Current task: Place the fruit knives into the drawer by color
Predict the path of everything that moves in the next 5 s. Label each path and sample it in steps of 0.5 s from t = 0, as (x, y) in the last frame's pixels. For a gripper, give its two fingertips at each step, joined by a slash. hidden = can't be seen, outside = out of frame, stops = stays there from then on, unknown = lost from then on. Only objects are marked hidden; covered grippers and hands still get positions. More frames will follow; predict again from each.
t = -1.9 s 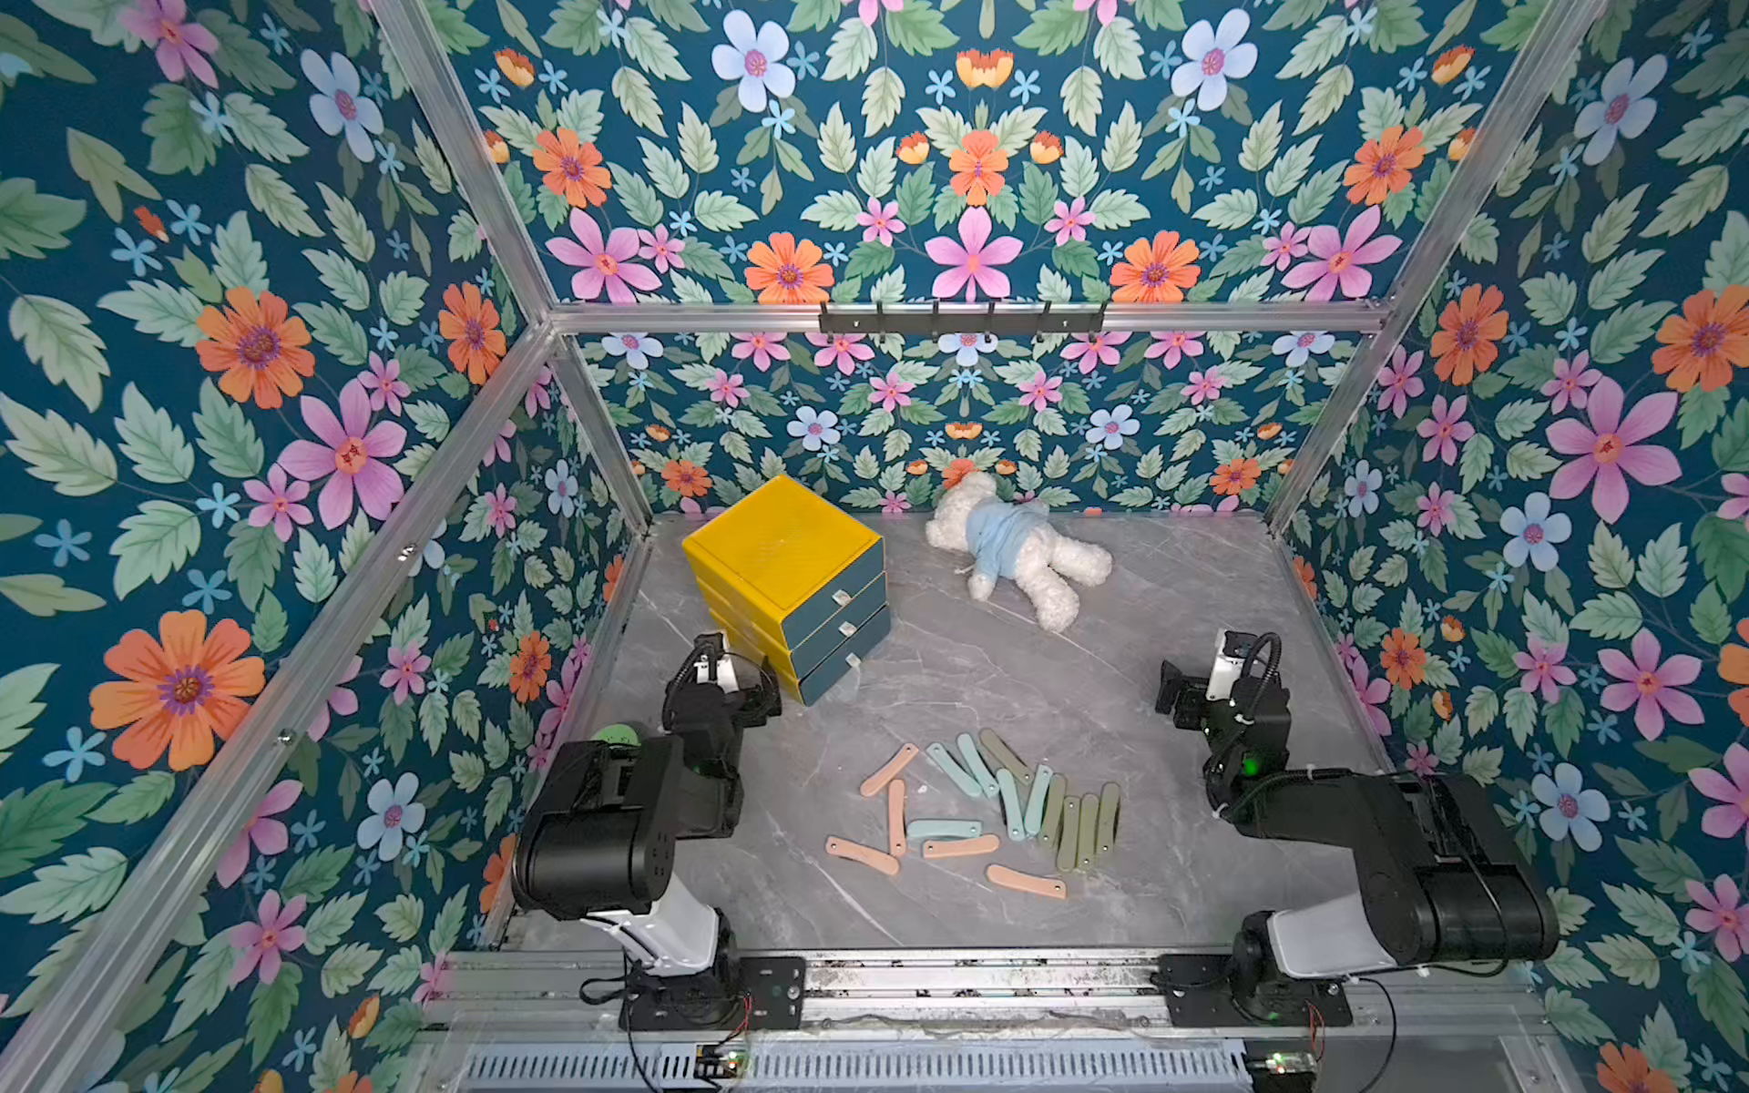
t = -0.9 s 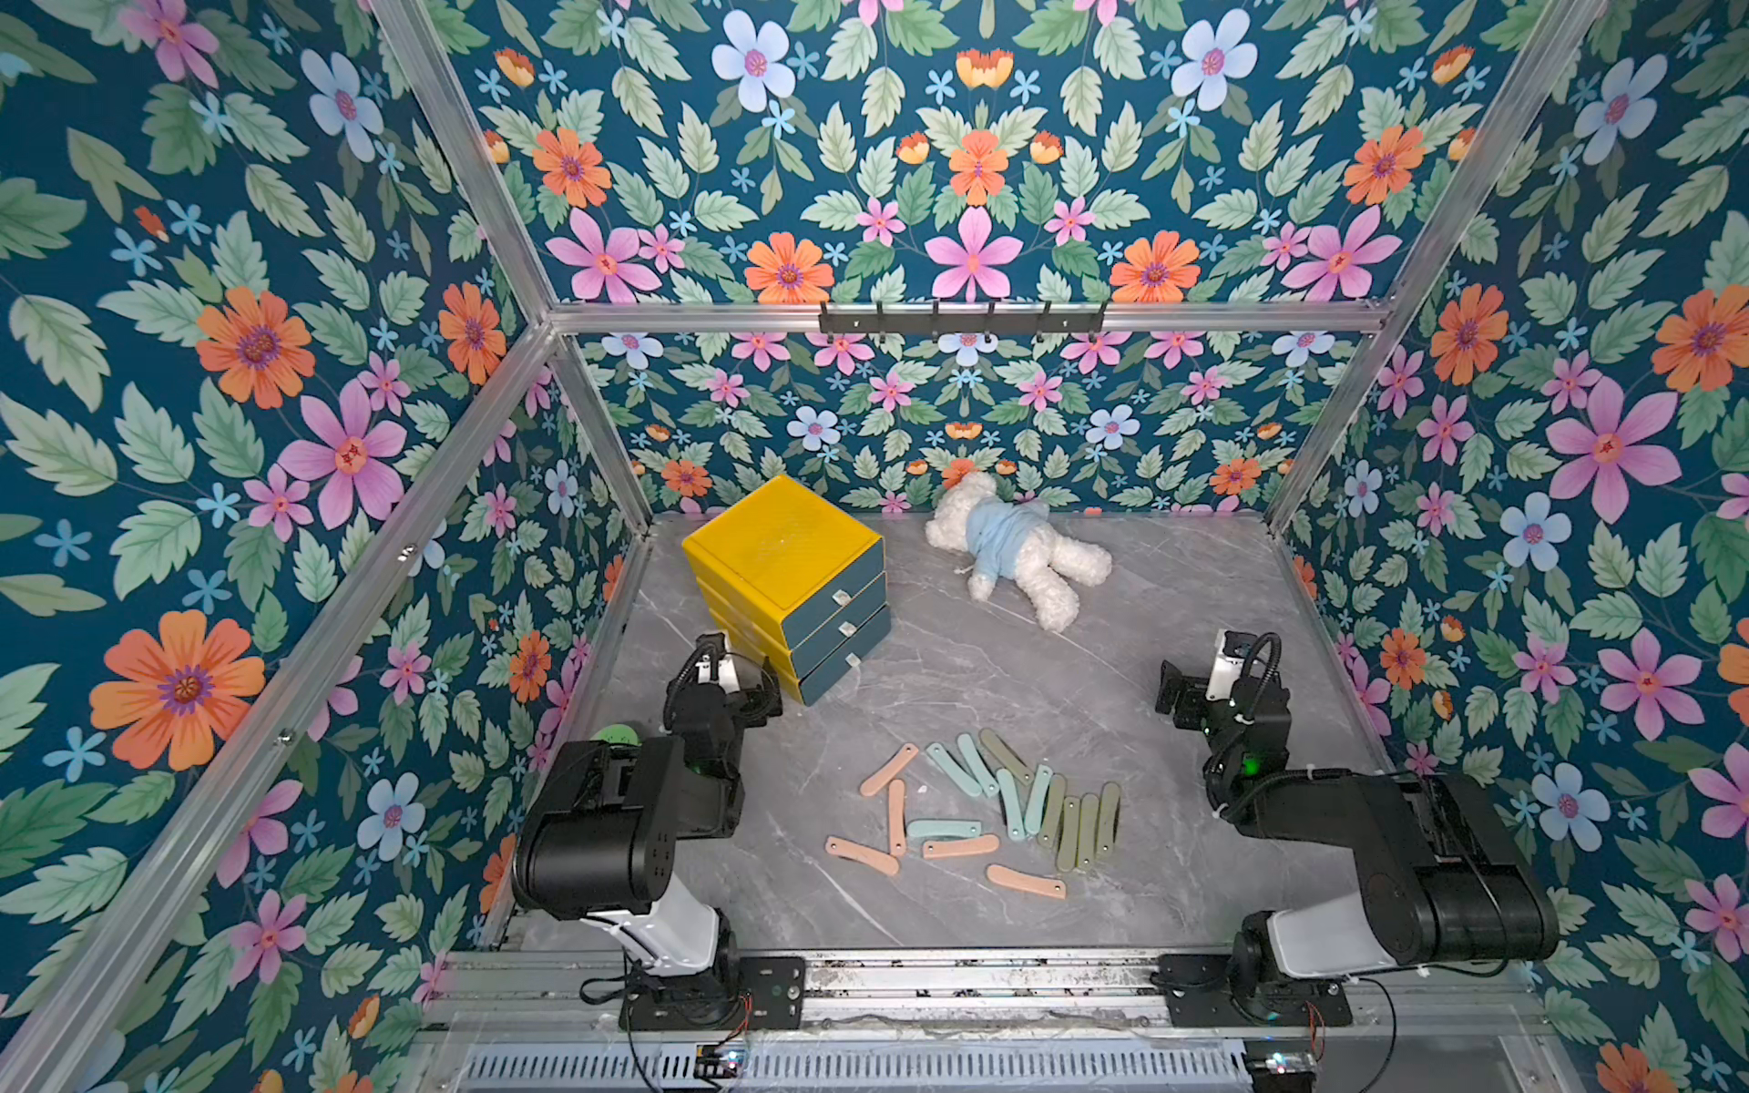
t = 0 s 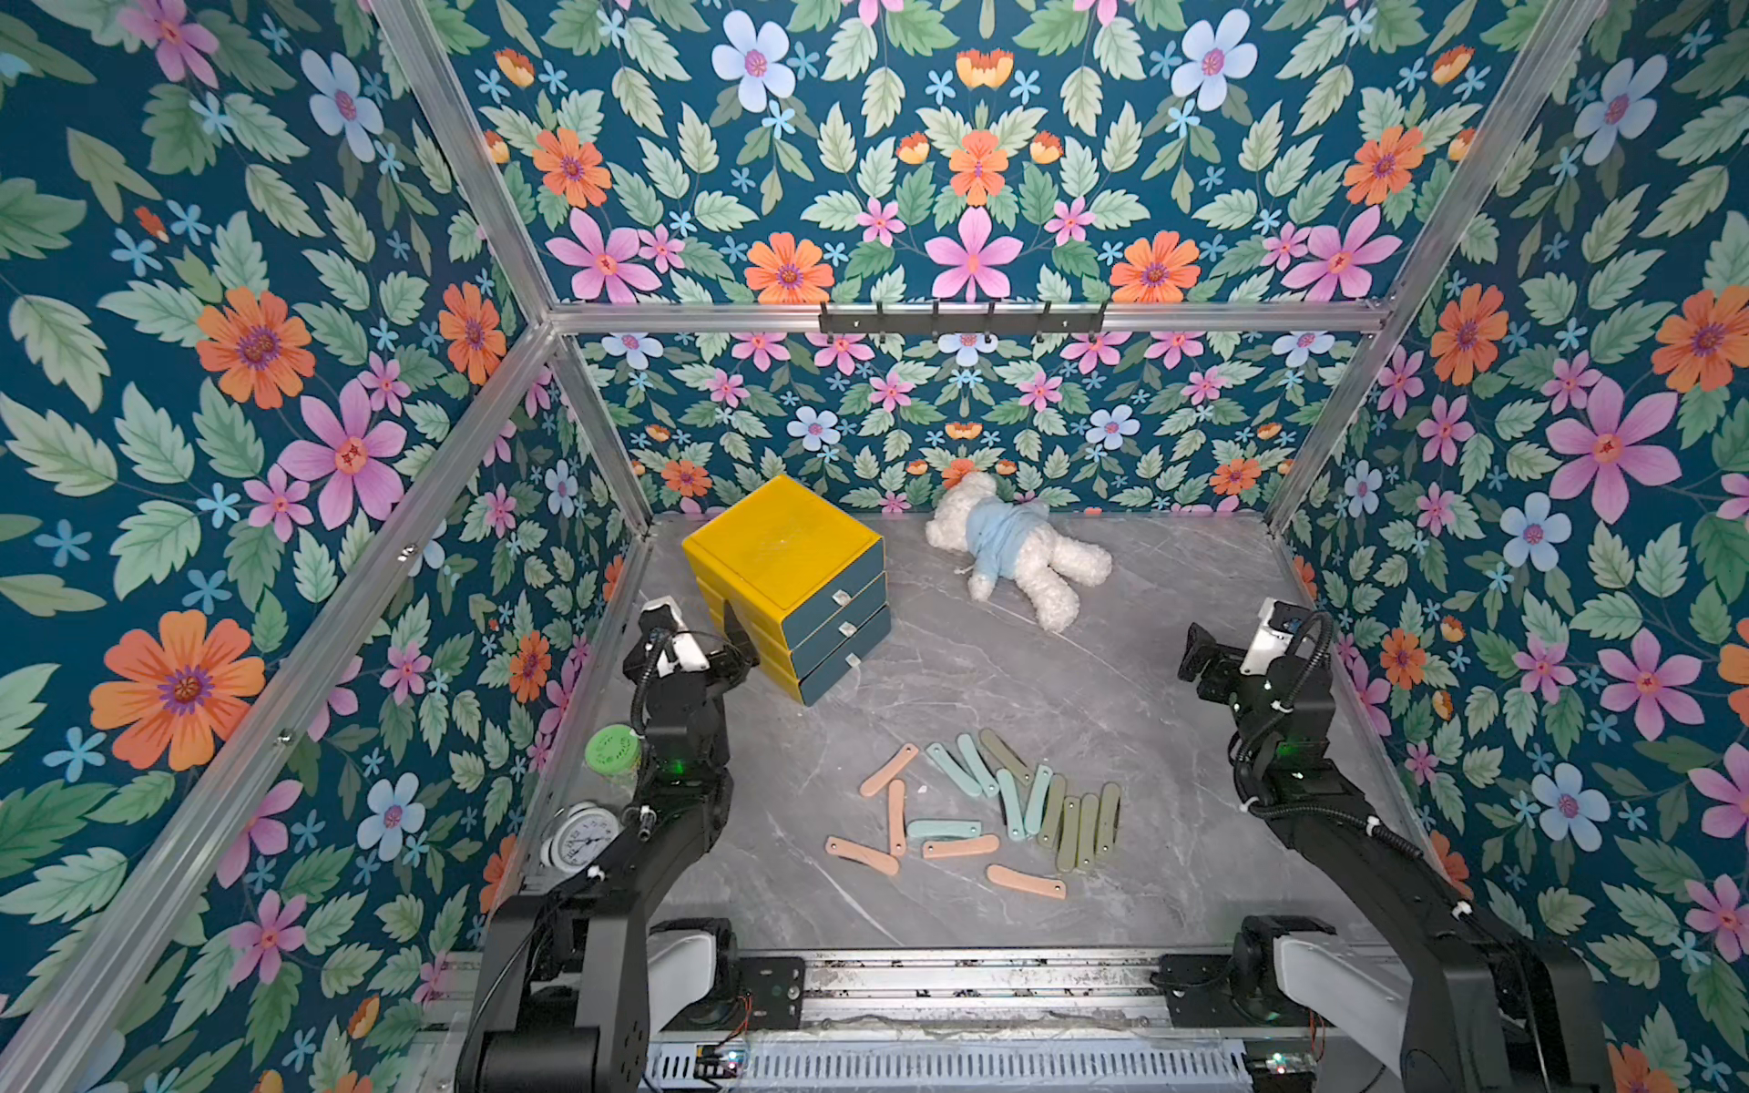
teal drawer: (814, 577) (814, 577) (814, 577) (814, 577) (814, 577) (814, 577) (830, 590) (855, 615) stops
left gripper: (656, 612)/(730, 607) (681, 574)/(716, 598) (719, 549)/(755, 555) (747, 559)/(772, 567) (754, 568)/(773, 579) (754, 568)/(773, 579) (756, 568)/(776, 579) (759, 566)/(778, 577) (757, 552)/(779, 557) (727, 574)/(762, 560) (746, 639)/(779, 620)
right gripper: (1192, 626)/(1252, 637) (1200, 631)/(1238, 648) (997, 598)/(1035, 596) (882, 586)/(920, 577) (842, 587)/(876, 579) (839, 599)/(852, 593) (856, 621)/(865, 615) (885, 650)/(893, 644) (902, 648)/(937, 642) (997, 686)/(1039, 690) (1088, 779)/(1120, 765)

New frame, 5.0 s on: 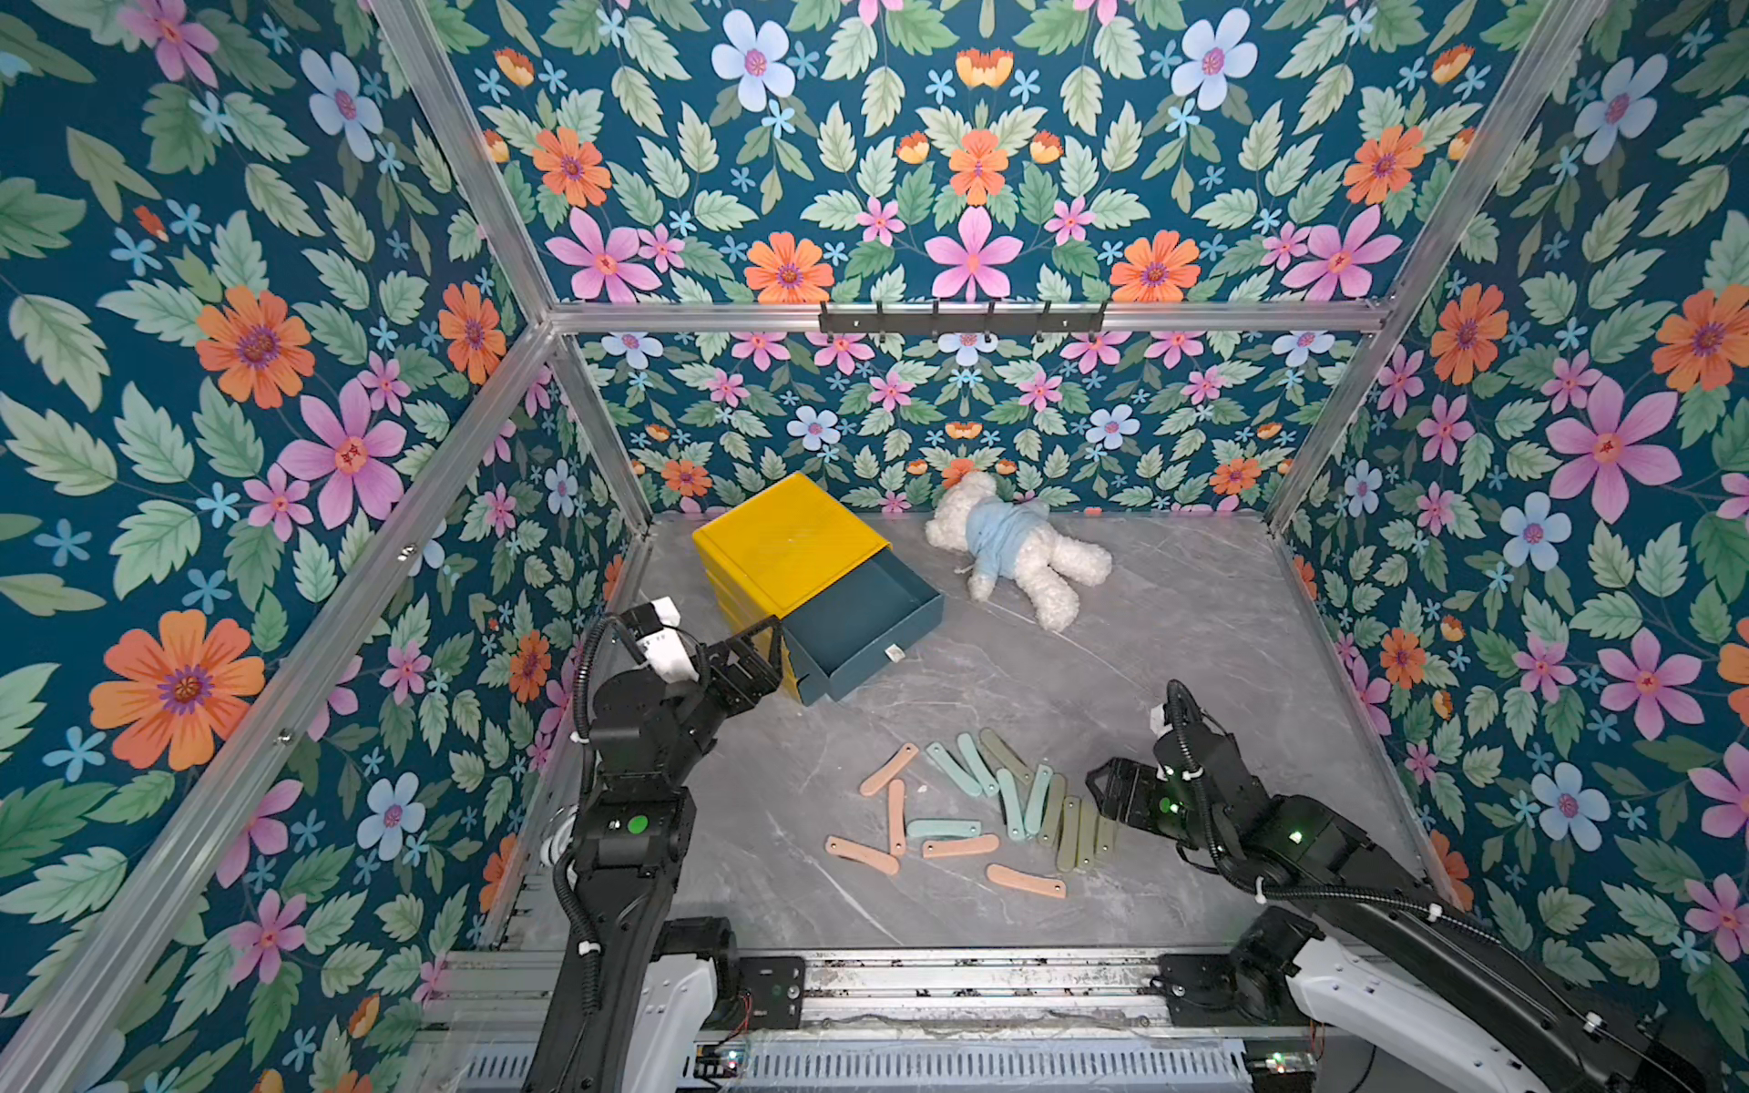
olive green fruit knife: (1107, 817) (1107, 817) (1107, 817) (1120, 831) (1123, 833) (1117, 785) (1031, 685) (936, 616) (877, 612) stops
left gripper: (746, 639)/(779, 620) (766, 681)/(799, 660) (771, 686)/(803, 669) (773, 686)/(803, 669) (776, 683)/(806, 667) (788, 677)/(816, 661) (799, 671)/(826, 654) (799, 671)/(825, 656) (798, 672)/(823, 656) (847, 669)/(880, 656) (1014, 749)/(1041, 762)
right gripper: (1088, 779)/(1120, 765) (1100, 815)/(1128, 807) (1096, 817)/(1126, 814) (1104, 828)/(1134, 828) (1115, 825)/(1131, 825) (1107, 771)/(1124, 771) (1022, 677)/(1038, 677) (928, 605)/(942, 606) (866, 555)/(896, 563) (973, 574)/(1006, 571) (1137, 667)/(1167, 661)

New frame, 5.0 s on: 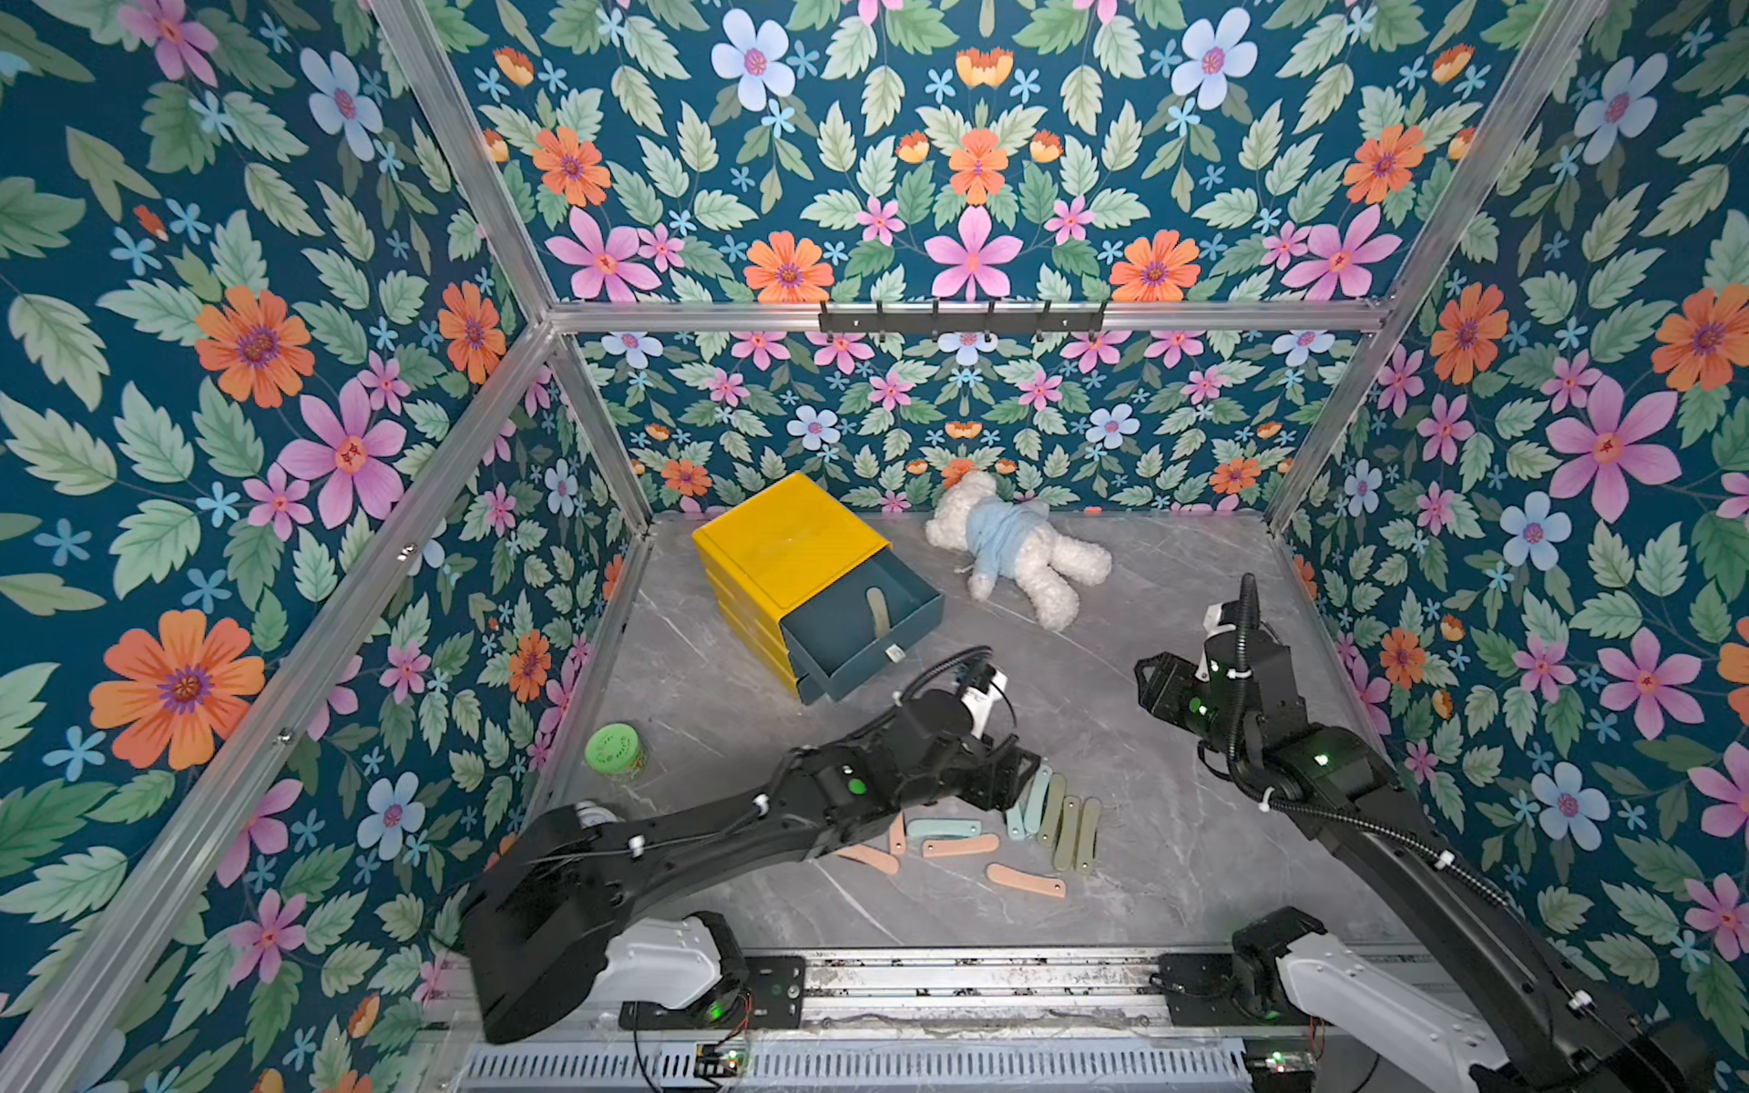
olive green fruit knife: (1088, 833) (1087, 833) (1085, 833) hidden hidden hidden hidden hidden hidden (836, 631) (836, 631)
left gripper: (1014, 749)/(1041, 762) (1074, 809)/(1092, 822) (1074, 829)/(1098, 836) (1070, 844)/(1100, 850) (1068, 850)/(1089, 855) (1071, 832)/(1085, 838) (990, 712)/(1004, 718) (912, 625)/(926, 631) (865, 610)/(893, 615) (858, 588)/(889, 583) (845, 656)/(877, 646)
right gripper: (1137, 667)/(1167, 661) (1161, 687)/(1192, 682) (1168, 691)/(1201, 685) (1173, 691)/(1204, 686) (1175, 691)/(1205, 686) (1171, 691)/(1203, 686) (1159, 691)/(1194, 686) (1154, 691)/(1192, 686) (1147, 687)/(1185, 684) (1130, 690)/(1170, 683) (1071, 728)/(1106, 716)

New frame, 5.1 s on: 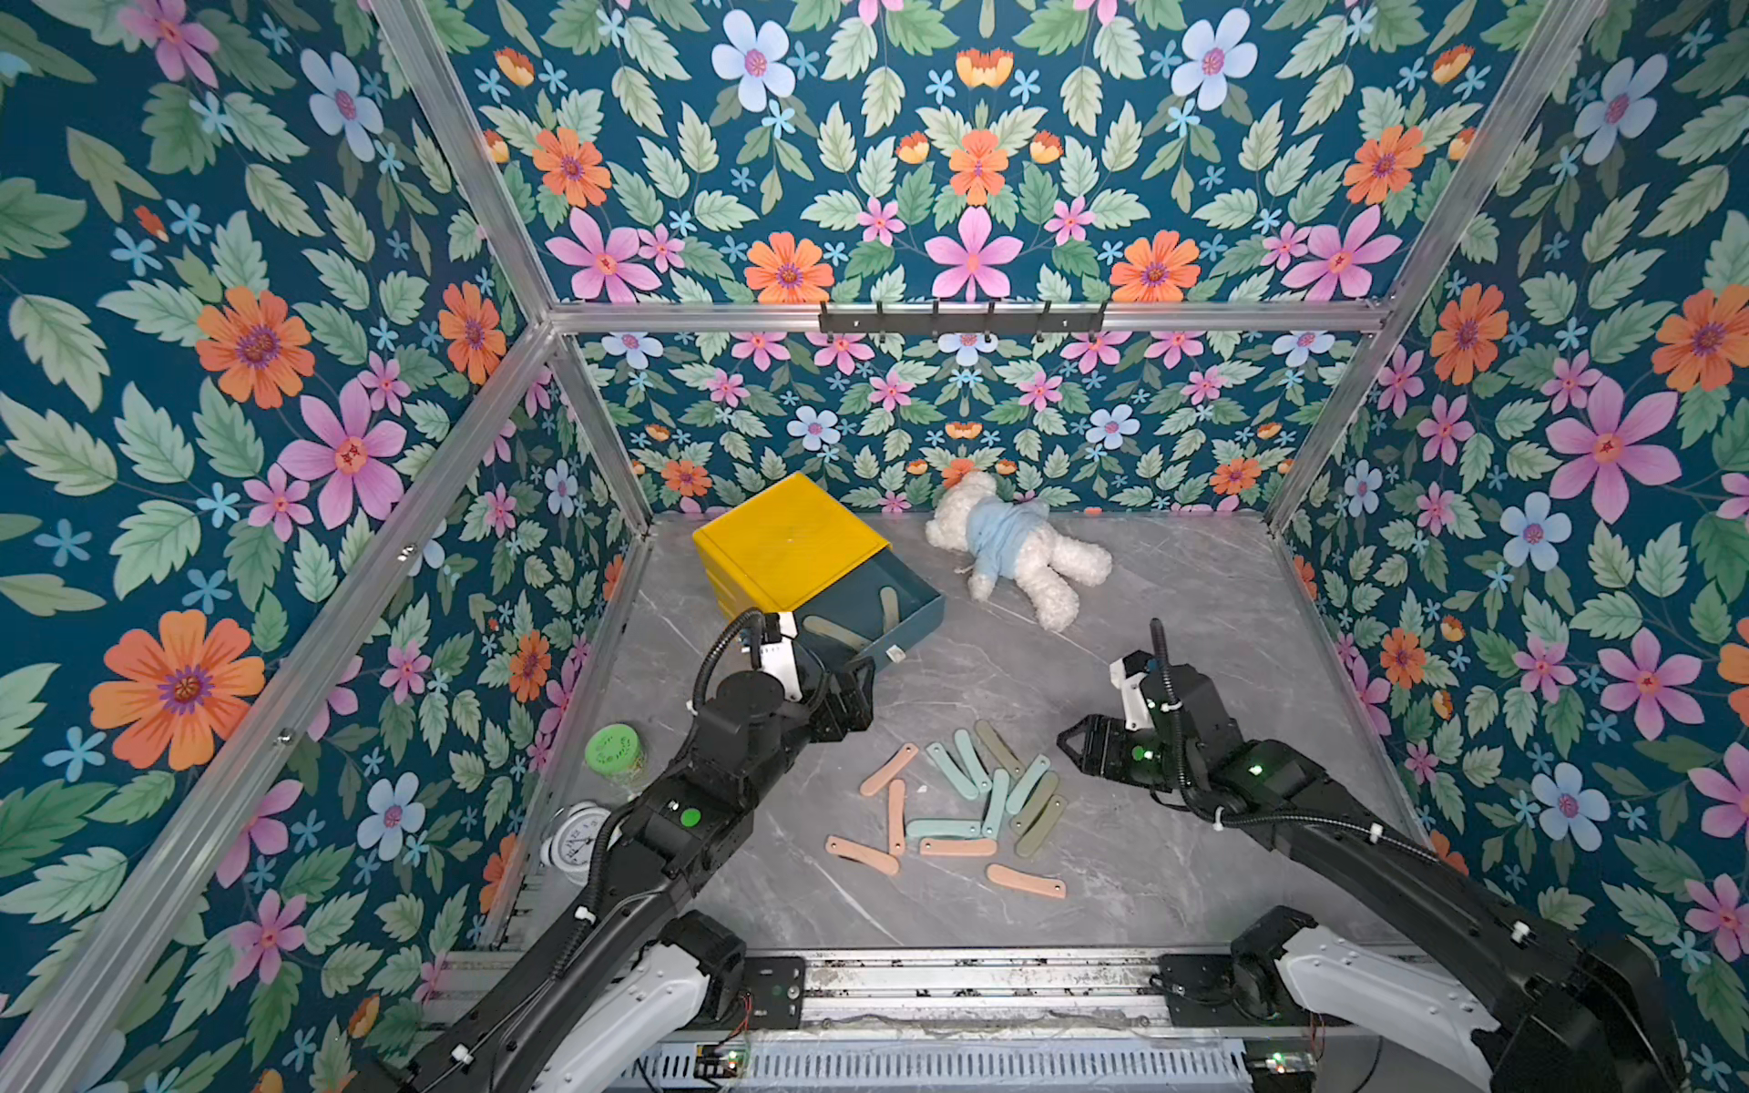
olive green fruit knife: (1039, 825) (1039, 825) (1039, 825) hidden (1060, 825) (1062, 825) (1066, 788) (1013, 680) (902, 592) (867, 607) (866, 615)
left gripper: (842, 675)/(874, 664) (847, 705)/(881, 692) (850, 715)/(885, 704) (850, 718)/(885, 709) (850, 719)/(885, 710) (852, 721)/(888, 713) (852, 719)/(887, 711) (849, 712)/(884, 703) (848, 708)/(881, 698) (847, 701)/(882, 690) (858, 686)/(894, 675)
right gripper: (1058, 738)/(1090, 724) (1026, 789)/(1057, 779) (1024, 821)/(1055, 816) (1022, 831)/(1055, 828) (1046, 831)/(1068, 831) (1054, 831)/(1071, 831) (1057, 797)/(1073, 797) (1003, 693)/(1019, 691) (894, 603)/(910, 600) (887, 580)/(914, 575) (974, 638)/(1011, 635)

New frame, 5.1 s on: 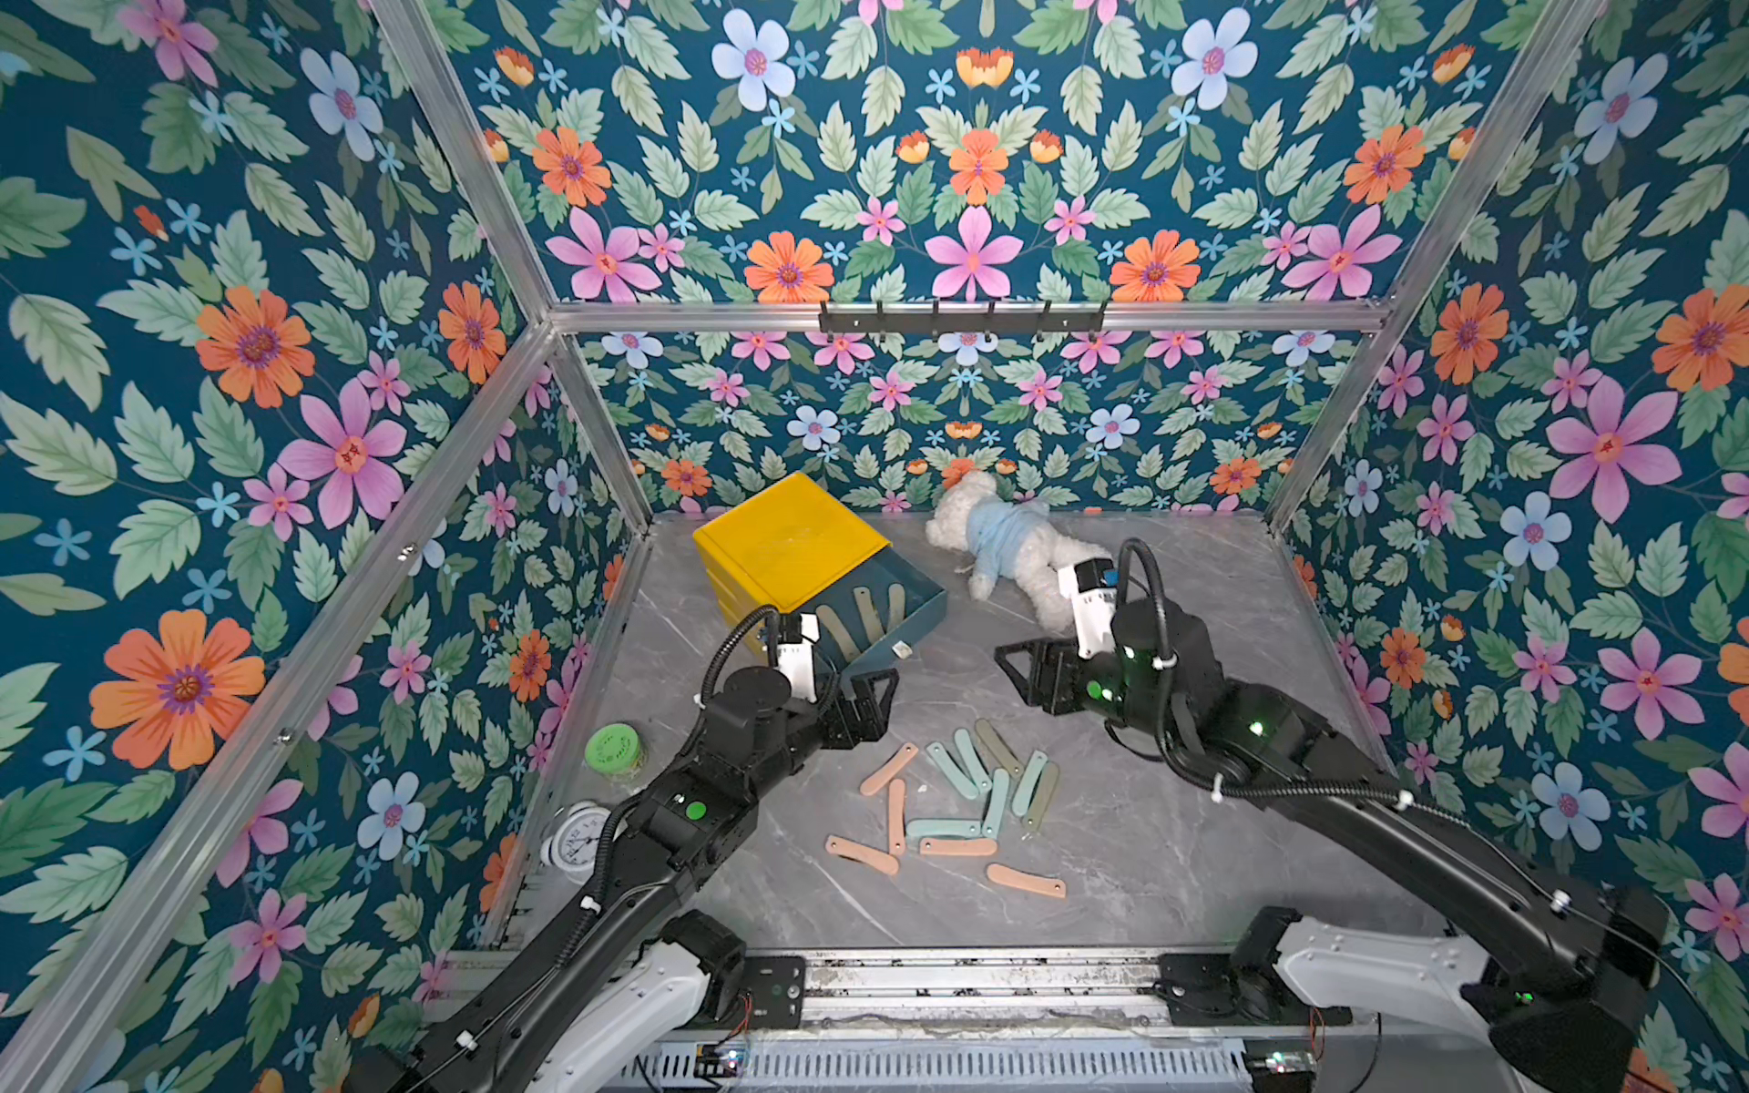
olive green fruit knife: (997, 749) hidden hidden hidden hidden hidden hidden (1000, 743) (1017, 702) hidden (872, 623)
left gripper: (861, 683)/(896, 672) (1000, 719)/(1033, 727) (1012, 743)/(1044, 750) (989, 748)/(1025, 754) (990, 747)/(1026, 753) (991, 745)/(1027, 752) (992, 743)/(1025, 751) (995, 743)/(1009, 749) (1002, 682)/(1015, 688) (930, 617)/(950, 624) (871, 607)/(901, 613)
right gripper: (995, 653)/(1033, 650) (1088, 738)/(1126, 738) (1110, 766)/(1148, 766) (1118, 773)/(1156, 773) (1121, 773)/(1159, 773) (1124, 773)/(1162, 773) (1126, 773)/(1165, 773) (1128, 771)/(1167, 773) (1127, 767)/(1166, 770) (1118, 766)/(1157, 768) (1109, 768)/(1147, 767)

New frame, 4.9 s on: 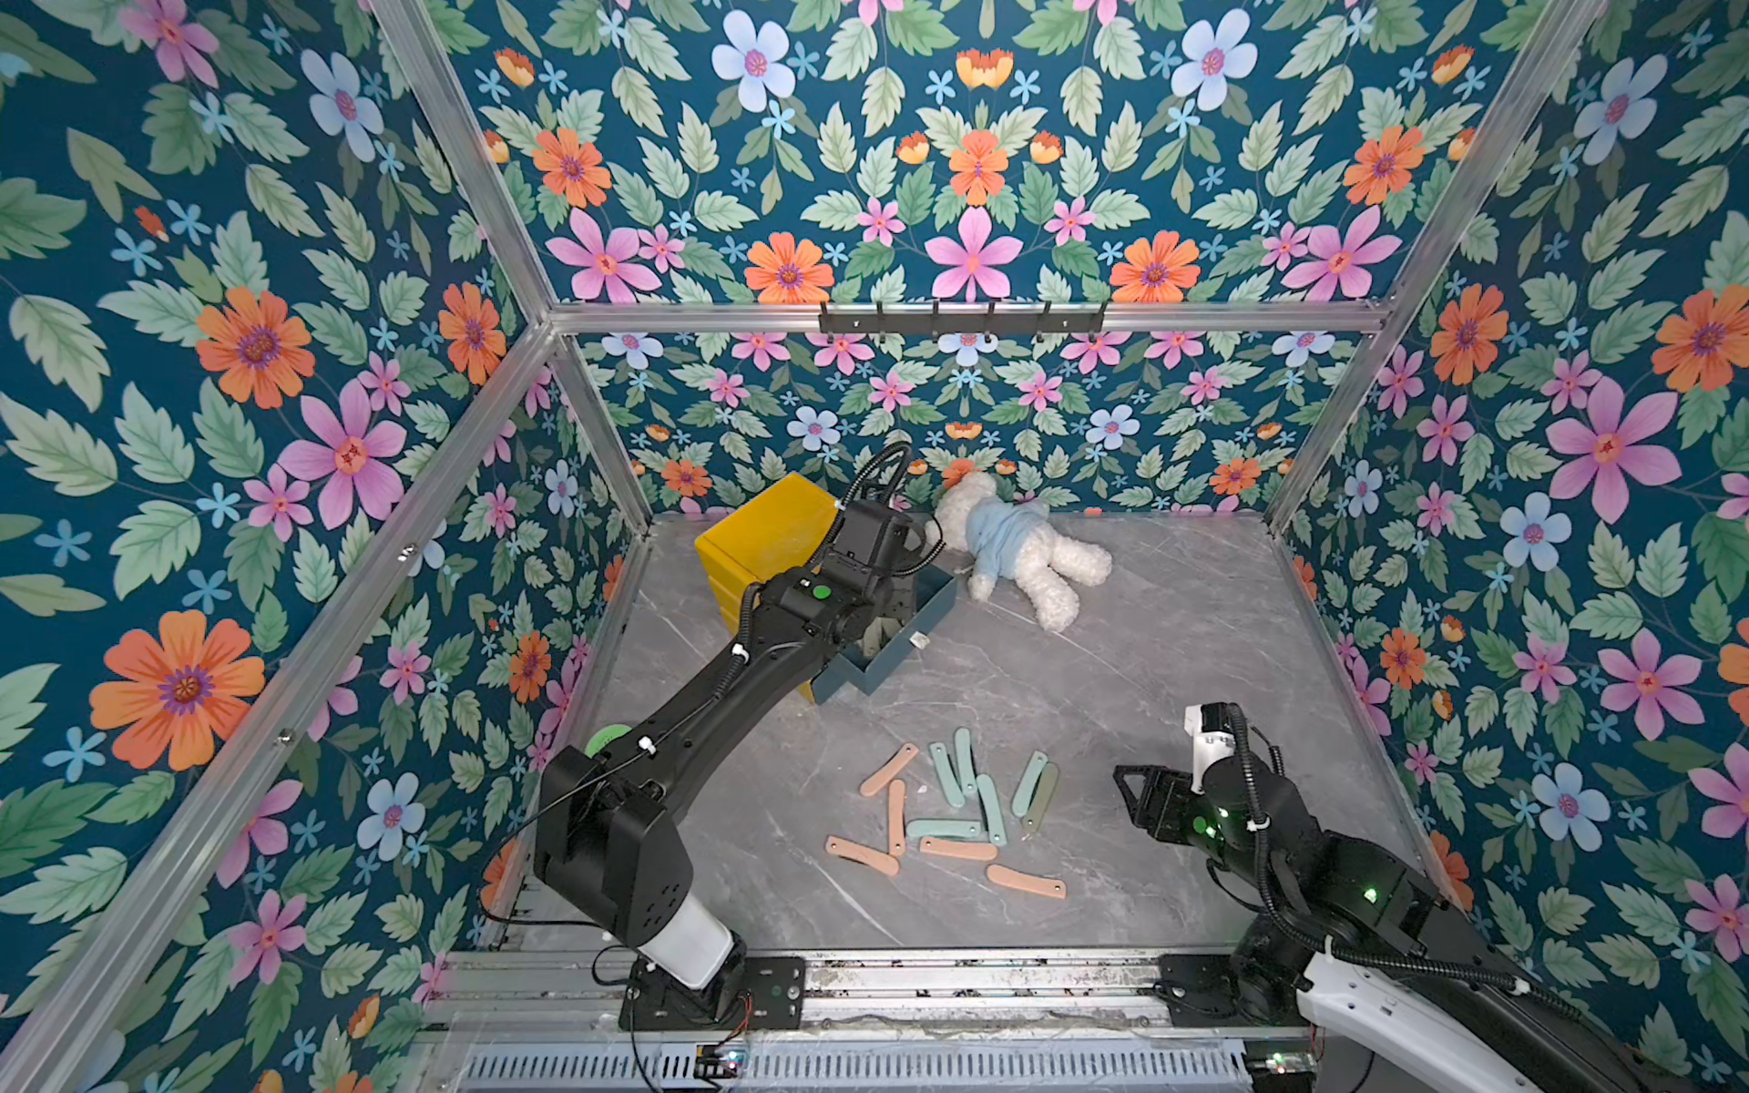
olive green fruit knife: (1041, 792) (1041, 792) (1041, 792) (1041, 792) hidden (1066, 803) (1074, 798) (1075, 797) (1059, 767) (1004, 673) (896, 568)
left gripper: (872, 609)/(902, 618) (866, 598)/(899, 593) (834, 661)/(864, 656) (839, 680)/(869, 672) (842, 686)/(872, 678) (844, 689)/(877, 680) (847, 691)/(880, 683) (850, 690)/(883, 682) (847, 689)/(878, 681) (837, 692)/(864, 684) (828, 694)/(855, 686)
right gripper: (1112, 768)/(1150, 768) (1096, 768)/(1131, 765) (1047, 781)/(1077, 773) (1025, 798)/(1058, 798) (1039, 809)/(1068, 809) (1055, 814)/(1082, 814) (1055, 801)/(1088, 801) (1057, 795)/(1087, 795) (1047, 761)/(1067, 762) (990, 653)/(1009, 656) (885, 544)/(902, 546)

